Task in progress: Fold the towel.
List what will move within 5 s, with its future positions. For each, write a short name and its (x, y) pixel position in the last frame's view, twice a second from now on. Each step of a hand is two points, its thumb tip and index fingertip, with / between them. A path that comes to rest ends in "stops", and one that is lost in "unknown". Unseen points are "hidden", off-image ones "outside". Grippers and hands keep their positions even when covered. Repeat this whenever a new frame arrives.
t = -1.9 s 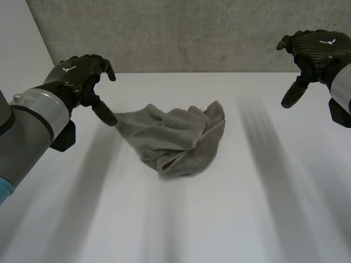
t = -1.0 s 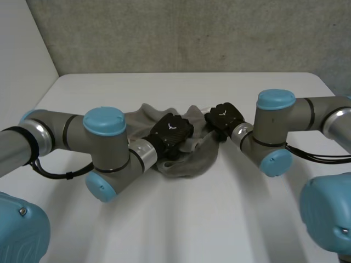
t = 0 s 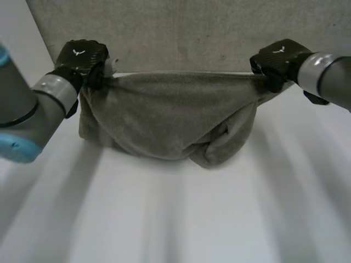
grey towel: (173, 113) (167, 26) (165, 105) (164, 140) (166, 144) (166, 144) (166, 144) (167, 144) (167, 143) (168, 133) (175, 107)
left robot hand: (99, 87)/(106, 77) (69, 3)/(74, 0) (87, 99)/(92, 73) (85, 142)/(92, 100) (95, 195)/(107, 160) (99, 197)/(108, 171) (95, 184)/(103, 163) (92, 171)/(99, 155) (88, 159)/(95, 147) (82, 141)/(88, 130) (72, 74)/(78, 66)
right robot hand: (271, 89)/(257, 75) (257, 19)/(248, 5) (254, 129)/(235, 100) (258, 177)/(231, 134) (273, 185)/(244, 140) (276, 187)/(247, 144) (270, 193)/(243, 153) (264, 198)/(239, 163) (260, 196)/(238, 165) (269, 155)/(252, 132) (296, 76)/(286, 65)

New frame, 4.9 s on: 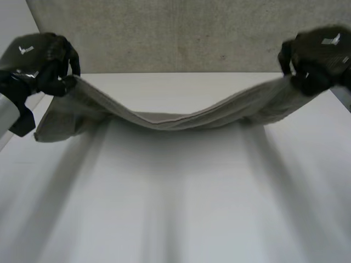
grey towel: (173, 114) (182, 81) (186, 71) (174, 123) (171, 127) (173, 124) (178, 128) (176, 89) (173, 95) (179, 124) (185, 134)
left robot hand: (71, 83)/(77, 75) (74, 37)/(80, 33) (85, 35)/(93, 31) (108, 145)/(119, 131) (103, 153)/(111, 140) (89, 135)/(97, 120) (76, 104)/(85, 88) (76, 35)/(84, 29) (90, 84)/(97, 75) (75, 112)/(81, 101) (86, 113)/(92, 102)
right robot hand: (296, 85)/(286, 73) (296, 38)/(286, 33) (288, 35)/(276, 30) (267, 144)/(251, 128) (271, 156)/(257, 139) (283, 138)/(271, 123) (286, 104)/(274, 91) (284, 33)/(273, 27) (263, 82)/(251, 73) (295, 108)/(283, 97) (290, 112)/(279, 101)

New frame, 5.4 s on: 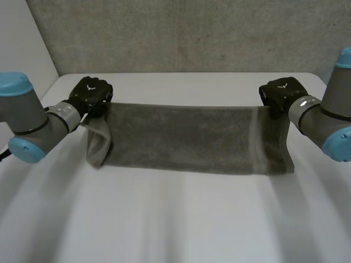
grey towel: (189, 138) (189, 142) (186, 141) (185, 140) (188, 144) (188, 144) (188, 144) (185, 144) (184, 144) (184, 144) (189, 142)
left robot hand: (101, 112)/(109, 101) (104, 121)/(114, 100) (105, 113)/(116, 84) (111, 99)/(119, 68) (126, 129)/(136, 95) (128, 161)/(144, 127) (112, 164)/(127, 130) (83, 143)/(93, 108) (76, 144)/(85, 114) (84, 161)/(94, 137) (88, 165)/(98, 142)
right robot hand: (275, 115)/(265, 104) (266, 120)/(256, 97) (265, 109)/(254, 71) (269, 103)/(255, 57) (265, 129)/(246, 84) (264, 139)/(244, 95) (264, 149)/(243, 107) (263, 152)/(243, 110) (270, 157)/(251, 121) (281, 165)/(266, 137) (293, 164)/(280, 142)

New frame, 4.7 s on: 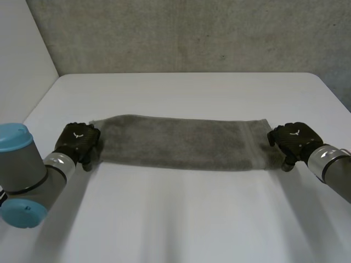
grey towel: (184, 144) (191, 141) (199, 139) (199, 142) (201, 144) (208, 146) (218, 148) (228, 150) (197, 153) (190, 155) (190, 154)
left robot hand: (88, 168)/(97, 147) (88, 163)/(99, 139) (89, 157)/(101, 130) (94, 160)/(103, 141) (102, 164)/(110, 149) (104, 164)/(113, 144) (103, 159)/(111, 131) (101, 155)/(109, 118) (100, 150)/(106, 113) (112, 148)/(120, 111) (120, 152)/(129, 115)
right robot hand: (286, 168)/(271, 144) (298, 161)/(285, 141) (310, 154)/(299, 139) (309, 157)/(298, 142) (310, 159)/(298, 143) outside outside outside (167, 131)/(146, 108) (223, 153)/(200, 122) (250, 171)/(235, 151)

